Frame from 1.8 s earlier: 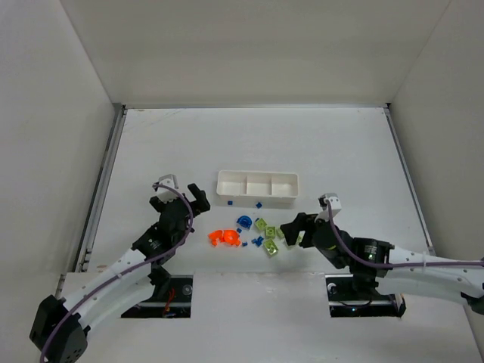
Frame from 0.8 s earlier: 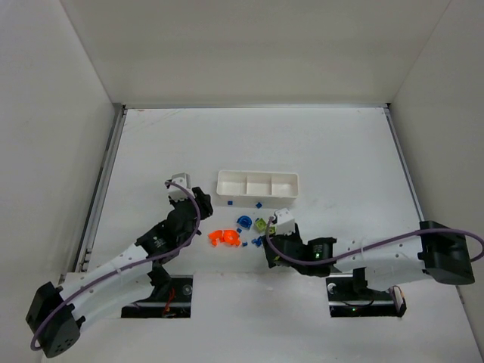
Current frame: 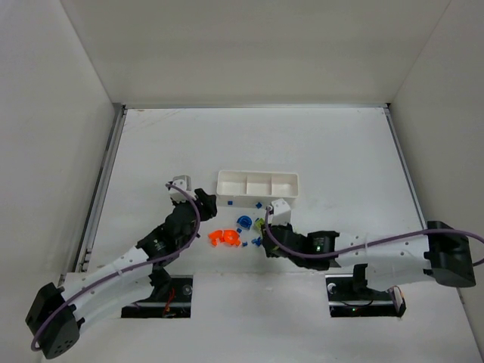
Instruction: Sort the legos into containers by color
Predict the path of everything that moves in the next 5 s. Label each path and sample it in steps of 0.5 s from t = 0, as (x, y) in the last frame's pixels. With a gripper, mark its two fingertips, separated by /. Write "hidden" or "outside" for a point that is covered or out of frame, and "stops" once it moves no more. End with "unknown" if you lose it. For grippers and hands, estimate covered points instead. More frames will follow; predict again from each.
orange arch piece: (216, 237) (216, 237) hidden hidden hidden hidden hidden (216, 236) (219, 234) (223, 215) (246, 189)
robot's left gripper: (201, 197)/(213, 195) (193, 194)/(203, 192) (197, 208)/(207, 206) (206, 228)/(219, 228) (210, 229)/(221, 229) (213, 233)/(220, 234) (211, 231)/(221, 231) (202, 229)/(210, 226) (210, 235)/(214, 234) (213, 220)/(215, 220) (244, 186)/(246, 185)
robot's right gripper: (263, 241)/(271, 237) (229, 185)/(238, 183) (226, 188)/(238, 184) (230, 185)/(246, 182) (239, 197)/(254, 193) (247, 201)/(262, 197) (247, 201)/(262, 198) (248, 206)/(263, 202) (255, 203)/(269, 200) (269, 221)/(277, 219) (268, 234)/(278, 231)

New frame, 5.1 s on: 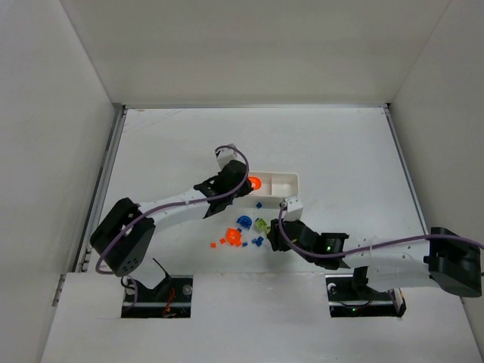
lime green square brick: (260, 224) (260, 224) hidden hidden hidden (235, 189) (235, 189) (236, 190) (236, 190) hidden hidden
orange arch piece: (233, 235) (233, 235) (233, 235) (233, 235) (233, 235) (233, 235) (234, 235) (235, 235) (235, 228) (246, 197) (256, 185)
robot's left gripper: (248, 183)/(250, 183) (251, 180)/(259, 178) (225, 196)/(233, 194) (224, 217)/(232, 217) (229, 226)/(239, 228) (219, 231)/(229, 231) (220, 235)/(228, 235) (227, 237)/(230, 237) (227, 229)/(229, 228) (237, 196)/(239, 196) (250, 186)/(254, 185)
robot's right gripper: (268, 235)/(278, 231) (262, 232)/(276, 227) (258, 228)/(272, 222) (257, 224)/(264, 221) (245, 199)/(253, 196) (234, 188)/(242, 186) (229, 183)/(243, 180) (242, 191)/(255, 188) (261, 200)/(275, 197) (281, 210)/(289, 209) (275, 231)/(287, 228)

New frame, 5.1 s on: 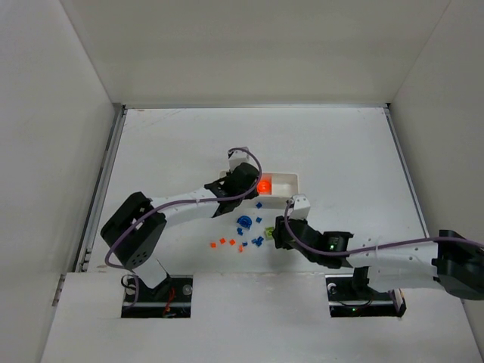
lime green square brick: (270, 232) hidden hidden hidden hidden hidden (227, 191) hidden hidden hidden hidden
blue arch piece: (244, 222) (244, 222) (244, 222) (244, 222) (244, 222) (244, 222) (244, 222) (244, 222) (245, 221) (261, 194) (282, 186)
robot's left gripper: (249, 187)/(255, 186) (237, 193)/(243, 193) (230, 213)/(237, 213) (220, 223)/(230, 223) (219, 226)/(230, 226) (224, 234)/(237, 235) (230, 224)/(245, 225) (237, 220)/(249, 220) (238, 220)/(247, 221) (252, 196)/(261, 196) (275, 185)/(284, 185)
robot's right gripper: (273, 233)/(285, 230) (265, 235)/(276, 232) (264, 235)/(274, 232) (259, 222)/(267, 220) (231, 186)/(239, 184) (228, 184)/(243, 182) (257, 200)/(271, 198) (267, 204)/(281, 202) (271, 202)/(285, 201) (292, 201)/(303, 202) (297, 209)/(304, 210)

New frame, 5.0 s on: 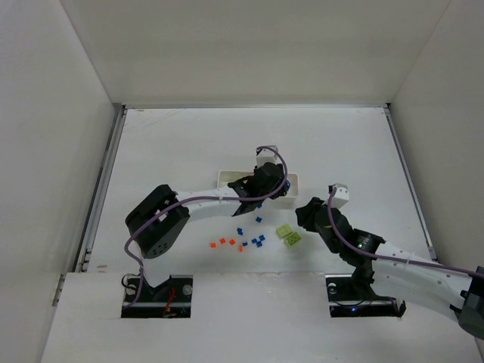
lime green sloped brick: (284, 231) hidden hidden hidden (278, 228) (278, 228) hidden hidden hidden hidden (229, 182)
robot's left gripper: (276, 184)/(285, 184) (269, 183)/(282, 183) (239, 207)/(251, 208) (222, 229)/(234, 230) (206, 235)/(217, 235) (205, 241)/(218, 241) (217, 232)/(230, 234) (223, 228)/(237, 229) (207, 220)/(220, 218) (205, 219)/(218, 216) (217, 225)/(231, 225)
robot's right gripper: (297, 209)/(305, 211) (285, 224)/(301, 224) (275, 229)/(291, 226) (274, 227)/(285, 225) (246, 189)/(251, 188) (264, 217)/(280, 214) (268, 228)/(284, 224) (271, 225)/(283, 223) (232, 190)/(245, 187) (226, 180)/(240, 178) (237, 173)/(246, 172)

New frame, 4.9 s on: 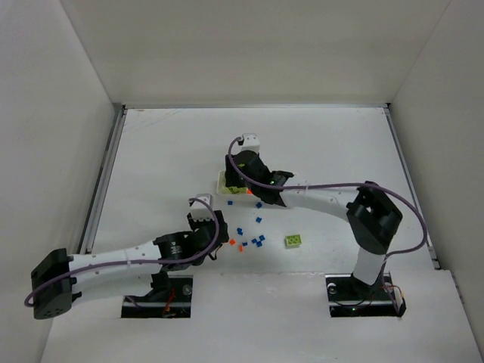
tiny blue lego: (240, 231) hidden hidden hidden hidden hidden hidden (278, 194) (278, 194) hidden hidden
robot's left gripper: (212, 225)/(226, 224) (234, 224)/(244, 226) (237, 228)/(245, 230) (240, 226)/(245, 227) (261, 191)/(266, 191) (278, 184)/(284, 185) (264, 183)/(276, 183) (223, 203)/(236, 203) (205, 229)/(218, 228) (204, 234)/(216, 232) (203, 238)/(216, 236)
robot's right gripper: (227, 174)/(242, 172) (273, 198)/(282, 197) (278, 202)/(289, 201) (279, 201)/(290, 201) (295, 199)/(306, 201) (299, 203)/(309, 205) (285, 227)/(306, 228) (282, 239)/(303, 238) (280, 236)/(294, 235) (232, 186)/(245, 185) (219, 181)/(234, 179)

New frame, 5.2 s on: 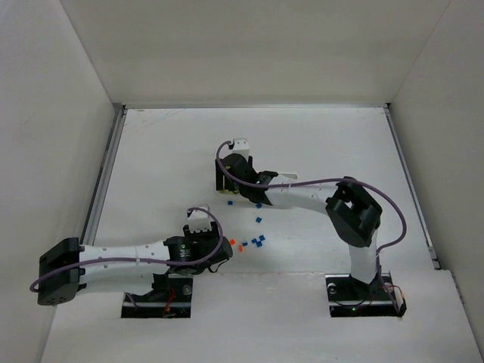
robot's left gripper: (203, 240)/(217, 238) (208, 243)/(217, 243) (212, 242)/(216, 241) (221, 223)/(226, 223) (250, 189)/(255, 188) (254, 183)/(265, 182) (236, 194)/(245, 194) (227, 221)/(237, 222) (235, 235)/(245, 238) (236, 237)/(246, 240) (240, 240)/(249, 243)
robot's right gripper: (219, 179)/(237, 176) (239, 186)/(254, 183) (245, 211)/(256, 208) (261, 224)/(268, 223) (270, 230)/(277, 229) (261, 249)/(274, 245) (254, 246)/(262, 243) (258, 236)/(261, 235) (288, 188)/(291, 188) (283, 178)/(297, 179) (278, 197)/(291, 197)

